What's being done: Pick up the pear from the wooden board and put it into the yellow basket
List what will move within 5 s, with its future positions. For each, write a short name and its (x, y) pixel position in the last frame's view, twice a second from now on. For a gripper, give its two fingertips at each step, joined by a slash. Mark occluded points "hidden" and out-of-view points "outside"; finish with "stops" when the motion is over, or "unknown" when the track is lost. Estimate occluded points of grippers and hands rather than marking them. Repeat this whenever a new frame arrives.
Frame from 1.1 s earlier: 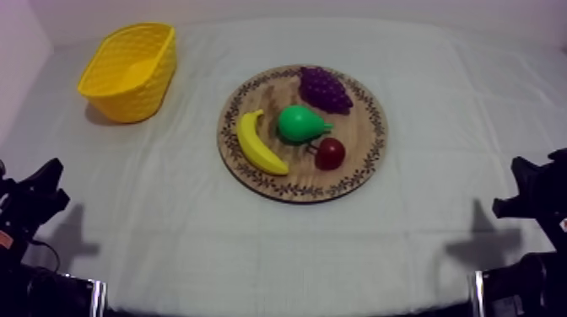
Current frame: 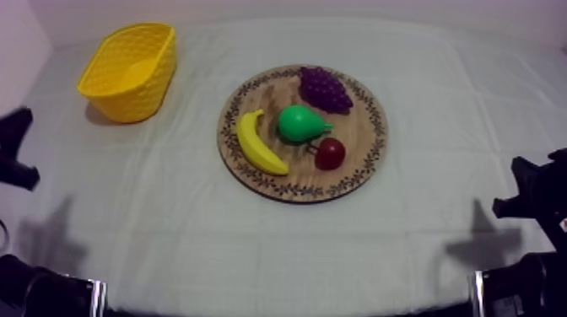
green toy pear: (302, 124) (302, 124) (302, 124) (302, 124) (302, 124) (302, 124) (302, 124) (299, 118) (256, 80) (158, 7) (119, 42)
robot's left gripper: (31, 119)/(31, 119) outside outside (251, 98)/(252, 99) (230, 81)/(266, 132) (247, 88)/(280, 136) (269, 101)/(297, 144) (285, 109)/(307, 136) (250, 79)/(276, 105) (141, 8)/(173, 26) (105, 47)/(135, 58)

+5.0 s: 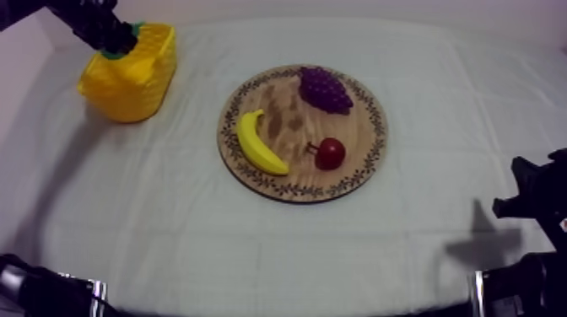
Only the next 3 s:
green toy pear: (119, 42) (135, 62) (137, 71) (136, 77) stops
robot's left gripper: (105, 47)/(135, 58) (125, 67)/(152, 76) (127, 68)/(148, 76) (114, 60)/(114, 60) (60, 128)/(60, 128) (55, 175)/(55, 175) (56, 176)/(57, 176)

